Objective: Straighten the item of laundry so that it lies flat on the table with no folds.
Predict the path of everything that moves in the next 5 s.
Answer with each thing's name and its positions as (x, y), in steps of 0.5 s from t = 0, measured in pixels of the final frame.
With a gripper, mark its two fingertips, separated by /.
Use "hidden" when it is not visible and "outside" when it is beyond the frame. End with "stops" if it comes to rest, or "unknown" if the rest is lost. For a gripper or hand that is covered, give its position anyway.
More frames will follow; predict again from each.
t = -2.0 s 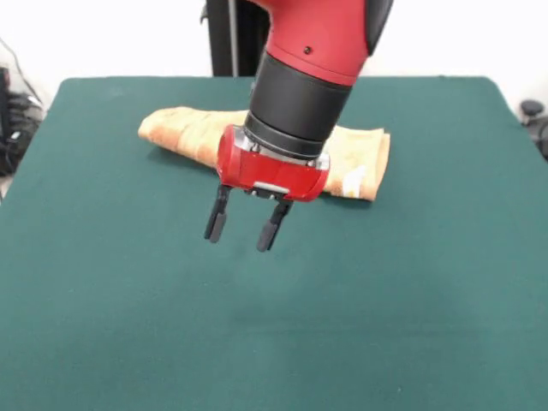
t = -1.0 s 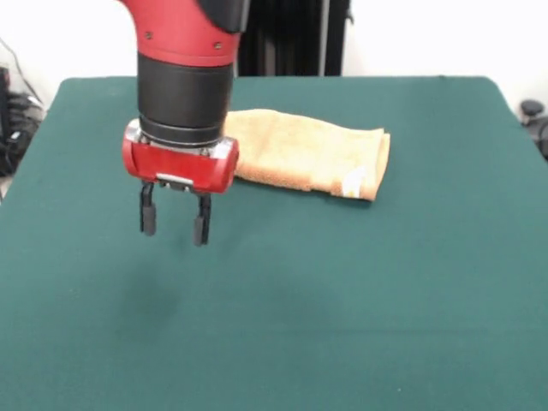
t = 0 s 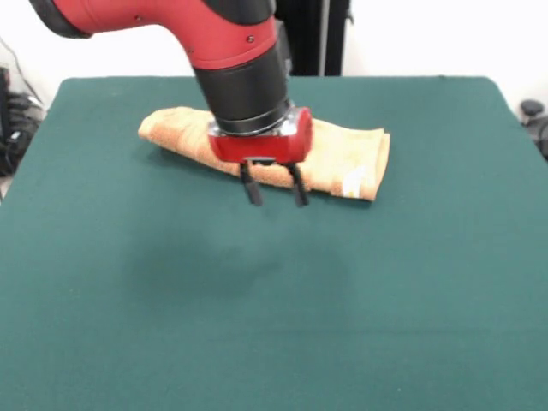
orange towel: (271, 150) (271, 150) (271, 150) (271, 150) (271, 150) (270, 152) (267, 158) stops
gripper: (293, 205)/(261, 204) (360, 186)/(328, 188) (391, 141)/(360, 144) (352, 113)/(323, 114) (290, 137)/(263, 138) (270, 160)/(245, 161) (285, 187)/(269, 184) (243, 239)/(214, 234) (229, 240)/(199, 231) (233, 236)/(204, 229) (266, 207)/(238, 204)

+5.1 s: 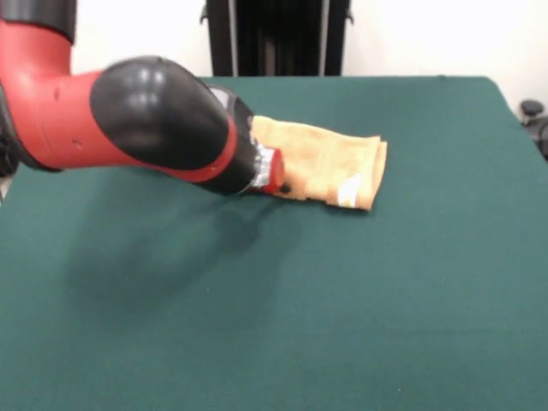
orange towel: (267, 158) (287, 135) (305, 123) (316, 114) (320, 110) (317, 111) (314, 112) (314, 112) (314, 112) (314, 112) (308, 114)
gripper: (276, 198)/(248, 196) (319, 159)/(293, 158) (344, 140)/(318, 142) (348, 126)/(348, 126) (354, 118)/(354, 118) (374, 115)/(348, 119) (366, 77)/(339, 82) (338, 56)/(309, 60) (319, 70)/(291, 71) (323, 96)/(298, 97) (317, 117)/(292, 119)

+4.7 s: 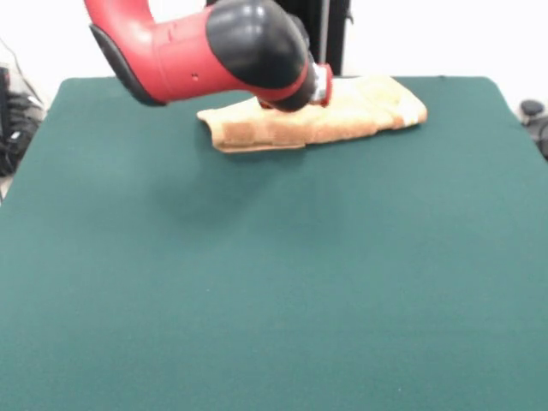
orange towel: (314, 112) (304, 115) (289, 159) (285, 180) (287, 182) (287, 182) (289, 181) (302, 173) (328, 157) (341, 146) (347, 141)
gripper: (324, 103)/(298, 105) (310, 120)/(286, 122) (296, 150)/(280, 146) (292, 207)/(267, 199) (229, 216)/(196, 202) (193, 246)/(161, 234) (188, 253)/(160, 247) (225, 242)/(197, 240) (299, 216)/(274, 217) (335, 200)/(316, 202) (336, 199)/(335, 199)

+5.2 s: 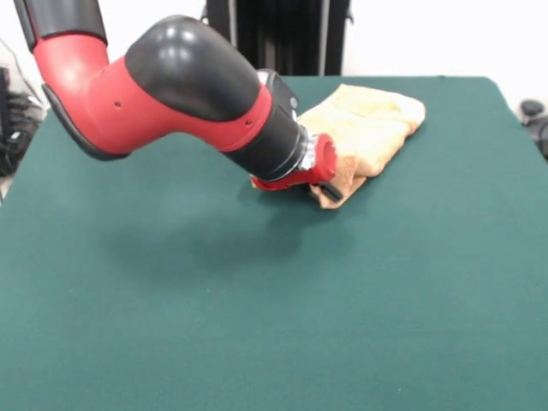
orange towel: (348, 140) (337, 135) (338, 126) (293, 123) (251, 115) (218, 120) (162, 128) (126, 132) (109, 127) (102, 150) (99, 161)
gripper: (336, 199)/(335, 199) (304, 184)/(303, 184) (354, 141)/(353, 140) (270, 119)/(268, 118) (221, 81)/(220, 80) (201, 85)/(200, 84) (131, 36)/(130, 34) (94, 11)/(92, 9) (70, 1)/outside (33, 48)/(32, 46) (38, 65)/(37, 65)

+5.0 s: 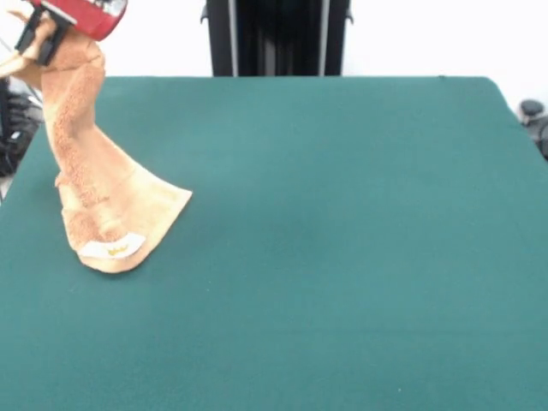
orange towel: (99, 161) (113, 160) (253, 51) (360, 17) (373, 43) (357, 79) (345, 93) (334, 103) (315, 138) (289, 195) (270, 228)
gripper: (32, 62)/(31, 62) (92, 81)/(90, 80) (228, 1)/(227, 1) outside outside (322, 51)/(320, 50) (299, 71)/(298, 70) (292, 94)/(291, 94) (271, 152)/(270, 152) (241, 263)/(240, 262) (217, 301)/(216, 300)

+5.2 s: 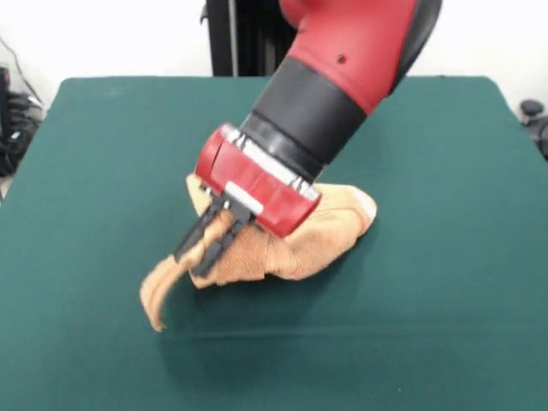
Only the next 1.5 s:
orange towel: (265, 237) (270, 273) (271, 299) (270, 303)
gripper: (192, 279)/(190, 278) (277, 224)/(241, 192) (214, 247)/(177, 211) (70, 274)/(52, 239)

